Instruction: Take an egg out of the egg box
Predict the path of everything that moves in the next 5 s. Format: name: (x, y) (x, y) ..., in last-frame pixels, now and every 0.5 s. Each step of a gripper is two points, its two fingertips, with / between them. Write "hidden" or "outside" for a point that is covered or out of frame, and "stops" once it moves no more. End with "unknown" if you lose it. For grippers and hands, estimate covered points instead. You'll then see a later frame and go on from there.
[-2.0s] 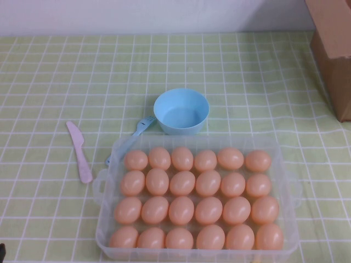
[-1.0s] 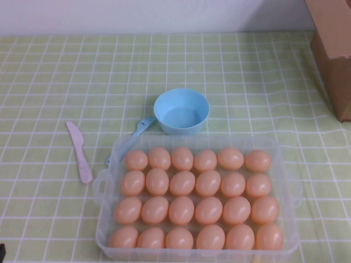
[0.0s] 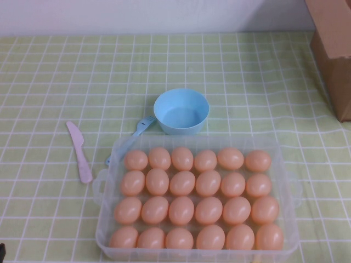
robot's left gripper: outside (15, 252)/(15, 252) outside outside outside outside (11, 201)/(11, 201) (78, 167)/(78, 167) (123, 168)/(123, 168) (118, 164)/(138, 179) (126, 175)/(145, 188)

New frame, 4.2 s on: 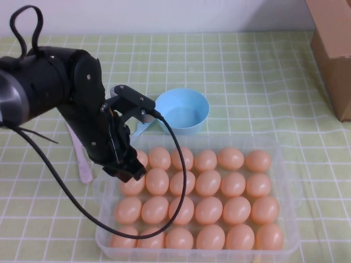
brown egg: (132, 183) (131, 184) (130, 185) (131, 177) (136, 133) (176, 96) (189, 106) (194, 113) stops
robot's left gripper: (122, 173)/(127, 176) (120, 171)/(140, 186) (127, 176)/(145, 189) (129, 182)/(142, 191) (129, 140)/(144, 150) (178, 88)/(191, 99) (184, 98)/(201, 111) (171, 82)/(174, 84) (154, 79)/(155, 79) (92, 113)/(92, 113) (57, 180)/(57, 180)

